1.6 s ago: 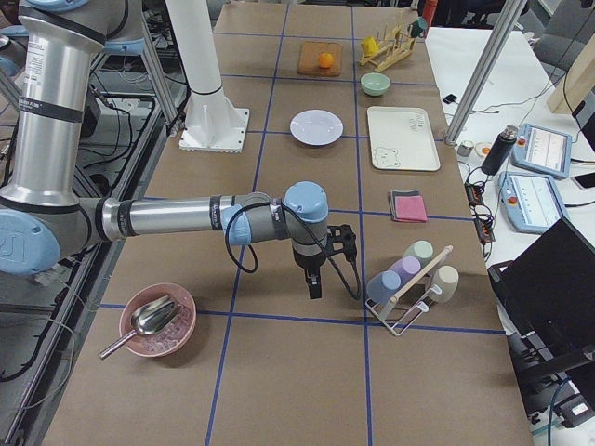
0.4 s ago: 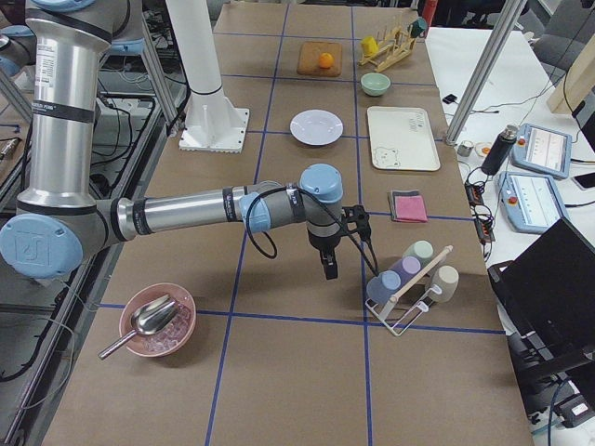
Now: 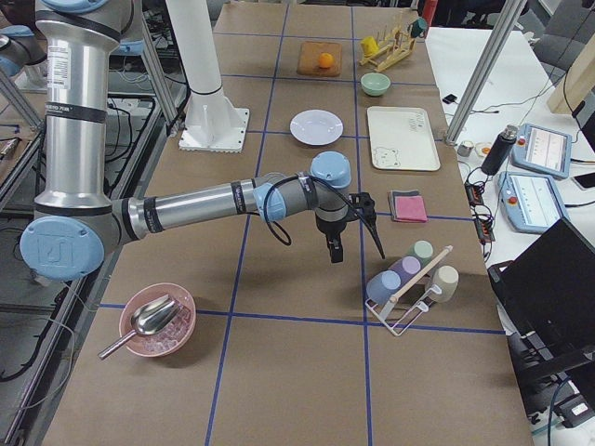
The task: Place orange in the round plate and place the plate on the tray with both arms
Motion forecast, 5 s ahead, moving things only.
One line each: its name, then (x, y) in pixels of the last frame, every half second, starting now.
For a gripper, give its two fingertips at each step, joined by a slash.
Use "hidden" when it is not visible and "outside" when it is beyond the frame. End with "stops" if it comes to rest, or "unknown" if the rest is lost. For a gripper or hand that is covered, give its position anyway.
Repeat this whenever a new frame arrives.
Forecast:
orange: (325, 60) (325, 60) (325, 60) (325, 60) (326, 61) (330, 64) (328, 86) (322, 109) hidden hidden hidden
robot's left gripper: outside/(329, 0) (333, 24)/(328, 30) (331, 46)/(327, 52) (329, 55)/(325, 63) (328, 60)/(325, 67) (331, 61)/(328, 68) (329, 85)/(329, 94) (323, 107)/(324, 117) (318, 121)/(319, 132) (319, 119)/(320, 132) (324, 92)/(322, 103)
robot's right gripper: (330, 227)/(336, 254) (330, 218)/(334, 244) (330, 219)/(333, 244) (330, 219)/(333, 245) (330, 219)/(334, 245) (331, 215)/(336, 240) (331, 199)/(338, 223) (330, 185)/(336, 209) (330, 180)/(336, 204) (330, 175)/(336, 199) (335, 155)/(337, 179)

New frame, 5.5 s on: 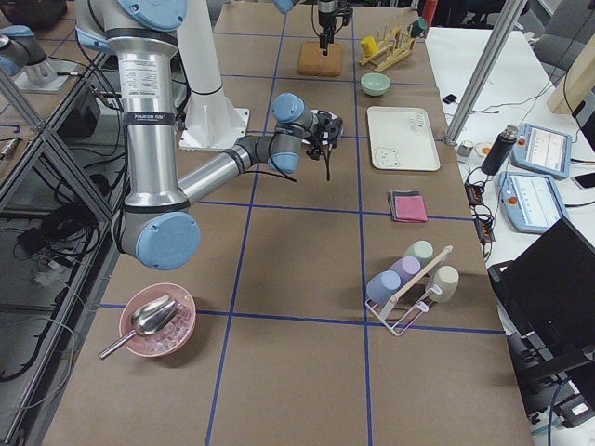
orange: hidden hidden (317, 127) (317, 127) (317, 127) (322, 127) (327, 126) (333, 125) (339, 123) (345, 121) (368, 123)
white round plate: (316, 127) (316, 127) (316, 127) (316, 127) (316, 127) (319, 125) (322, 123) (327, 121) (332, 119) (337, 117) (360, 119)
robot's left gripper: (332, 46)/(326, 57) (341, 2)/(334, 13) outside stops
robot's right gripper: (331, 131)/(324, 155) (315, 118)/(305, 140) (300, 114)/(290, 135) (297, 119)/(286, 135) (306, 128)/(296, 143) (314, 130)/(305, 143) (313, 138)/(311, 140) (314, 135)/(311, 140) (318, 131)/(317, 132) (327, 126)/(327, 127) (344, 118)/(343, 119)

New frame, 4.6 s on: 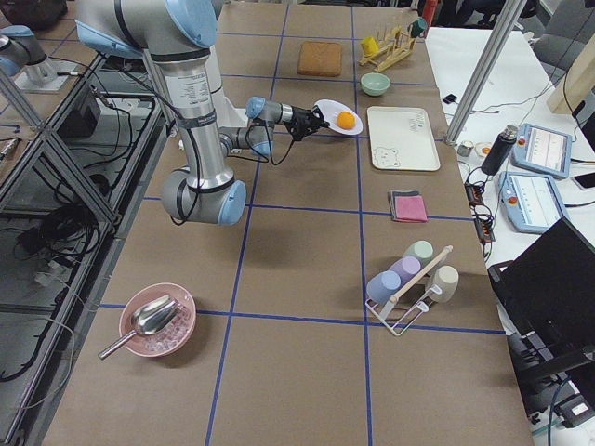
orange: (346, 121) (374, 124) (402, 126) (409, 129) stops
white round plate: (338, 117) (366, 120) (393, 123) (401, 126) (400, 129) stops
robot's right gripper: (330, 125)/(329, 126) (350, 118)/(350, 119) (384, 124)/(383, 125) (395, 127)/(394, 128) (388, 118)/(380, 129) (372, 117)/(361, 136) (369, 133)/(365, 151) (366, 180)/(370, 201) (341, 236)/(346, 263) (312, 268)/(311, 300) (309, 270)/(308, 303)

